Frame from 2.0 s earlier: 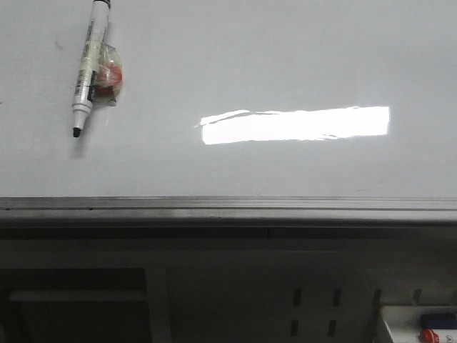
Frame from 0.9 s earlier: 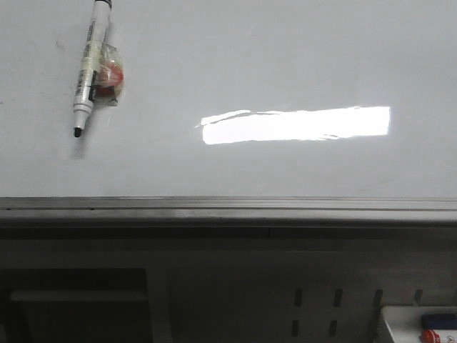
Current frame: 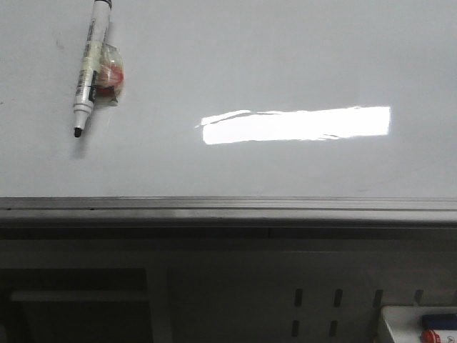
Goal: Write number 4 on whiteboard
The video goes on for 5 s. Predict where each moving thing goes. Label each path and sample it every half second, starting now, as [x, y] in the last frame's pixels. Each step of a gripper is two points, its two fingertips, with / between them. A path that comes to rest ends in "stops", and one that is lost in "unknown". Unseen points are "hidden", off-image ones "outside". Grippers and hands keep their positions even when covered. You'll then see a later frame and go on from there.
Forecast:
white marker with taped red magnet: [94, 68] [94, 68] [94, 68] [94, 68] [101, 76] [125, 87] [119, 35] [132, 25] [147, 52] [222, 61] [335, 58]
left gripper: outside outside outside [97, 90]/[56, 100] [93, 125]/[68, 121] [73, 166]/[60, 126] [70, 112]/[58, 56] [85, 67]/[67, 25] [93, 60]/[78, 25] outside outside
right gripper: outside outside outside outside outside outside [151, 16]/[143, 1] outside [136, 59]/[125, 34] [208, 57]/[200, 35] [327, 55]/[324, 36]

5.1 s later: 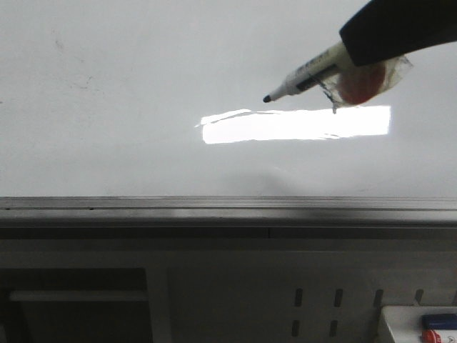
white marker with taped red magnet: [357, 57] [345, 49] [333, 41] [322, 39] [317, 60] [294, 82] [283, 97] [330, 79] [385, 48] [296, 49] [310, 48]
right gripper: [350, 54]/[348, 36] [337, 46]/[337, 29] [324, 38]/[325, 21] [313, 36]/[315, 20] [306, 59]/[308, 43] [283, 81]/[285, 65] [271, 97]/[273, 80] [321, 75]/[323, 58] [382, 41]/[385, 25] [288, 44]/[290, 27] [300, 45]/[302, 28]

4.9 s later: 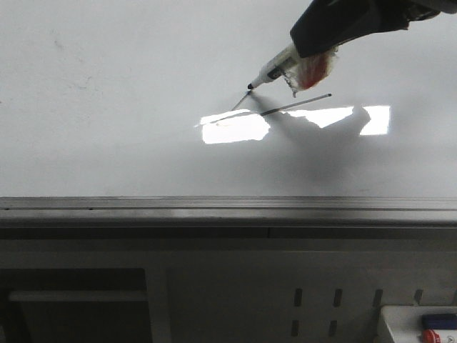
white marker with taped red magnet: [307, 51] [321, 36] [320, 57] [311, 127] [332, 123] [255, 22] hidden hidden hidden hidden [72, 29]
right gripper: [297, 49]/[298, 31] [313, 33]/[314, 16] [313, 52]/[316, 34] [302, 121]/[304, 103] [331, 129]/[333, 110] outside outside outside outside outside outside

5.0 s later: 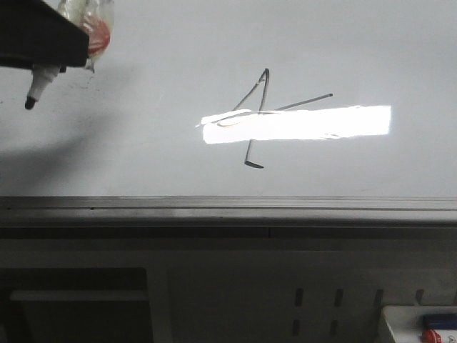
white marker with taped red magnet: [71, 29] [117, 66] [108, 72] [100, 76] [94, 79] stops
left gripper: [86, 51]/[61, 57] [127, 96]/[96, 96] [120, 99]/[84, 102] [129, 91]/[76, 100] [139, 83]/[70, 96] outside outside outside outside outside outside

